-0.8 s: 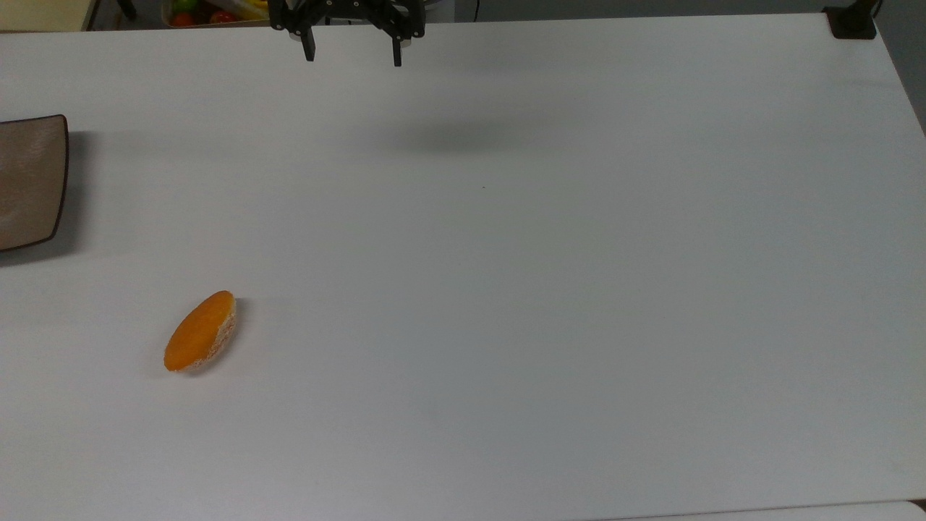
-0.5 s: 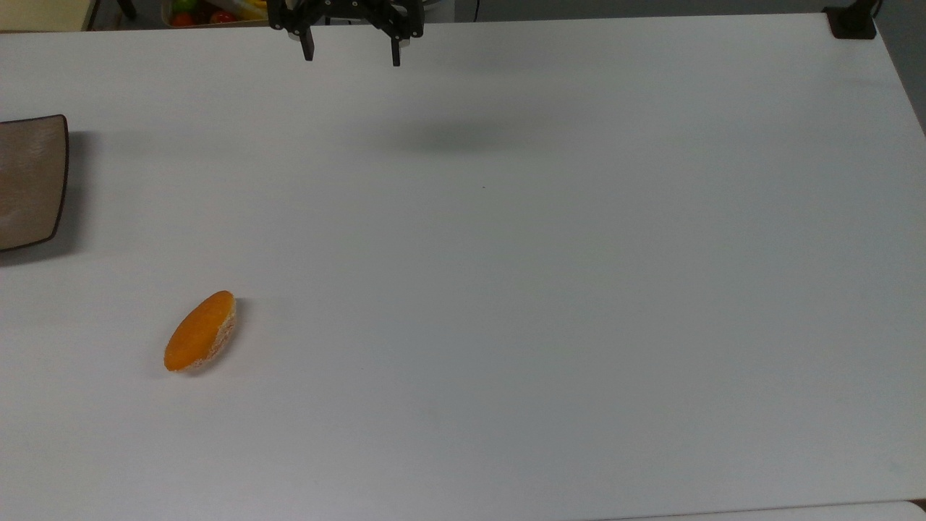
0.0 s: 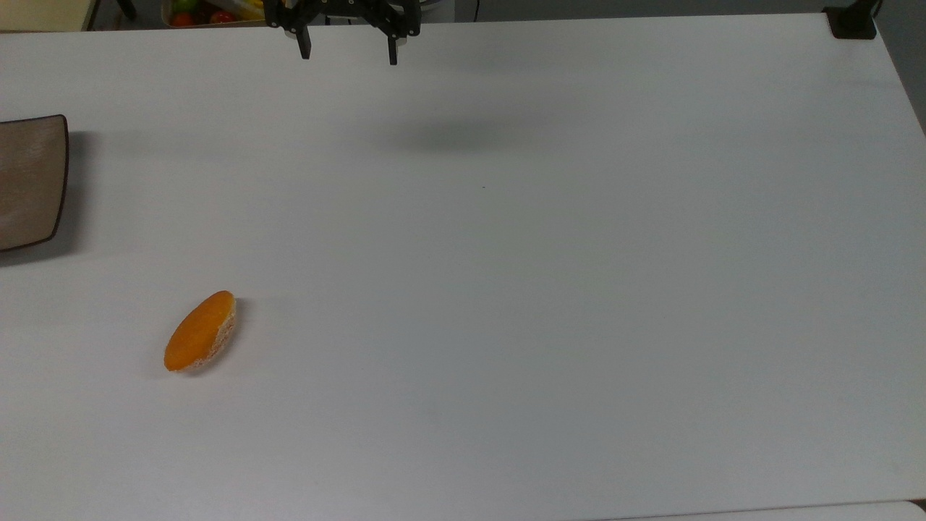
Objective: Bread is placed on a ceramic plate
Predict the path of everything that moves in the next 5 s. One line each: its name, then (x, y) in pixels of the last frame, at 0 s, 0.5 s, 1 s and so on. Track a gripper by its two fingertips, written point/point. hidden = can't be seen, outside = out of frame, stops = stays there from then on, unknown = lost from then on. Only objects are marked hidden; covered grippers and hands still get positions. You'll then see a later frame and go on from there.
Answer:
orange bread piece: (201, 331) (201, 331) (201, 331) (201, 331) (201, 331) (201, 331) (201, 331) (201, 331) (199, 331) (189, 336) (139, 307)
gripper: (309, 53)/(388, 58) (287, 62)/(365, 75) (214, 80)/(288, 102) (166, 149)/(230, 181) (173, 228)/(229, 263) (169, 286)/(223, 321) (171, 295)/(224, 330) (173, 308)/(224, 342) (180, 315)/(222, 343) (185, 327)/(210, 344) (138, 313)/(165, 331)

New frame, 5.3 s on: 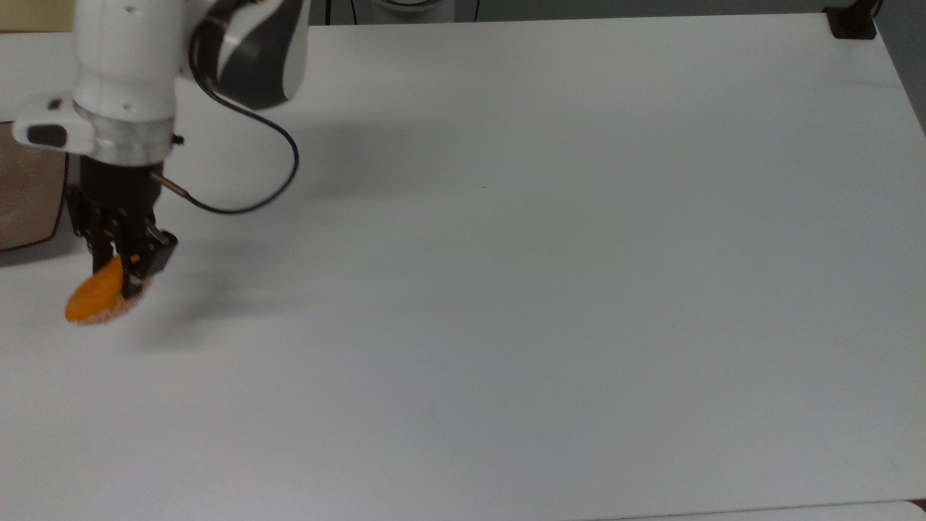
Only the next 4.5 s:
orange bread piece: (110, 289) (41, 218) (8, 185) (0, 188) stops
gripper: (102, 274)/(129, 293) (36, 201)/(65, 220) outside/(18, 190) outside/(36, 199) outside/(28, 197) outside/(55, 136) (82, 27)/(156, 45) (194, 14)/(272, 26) (279, 39)/(359, 49) (311, 48)/(390, 56)

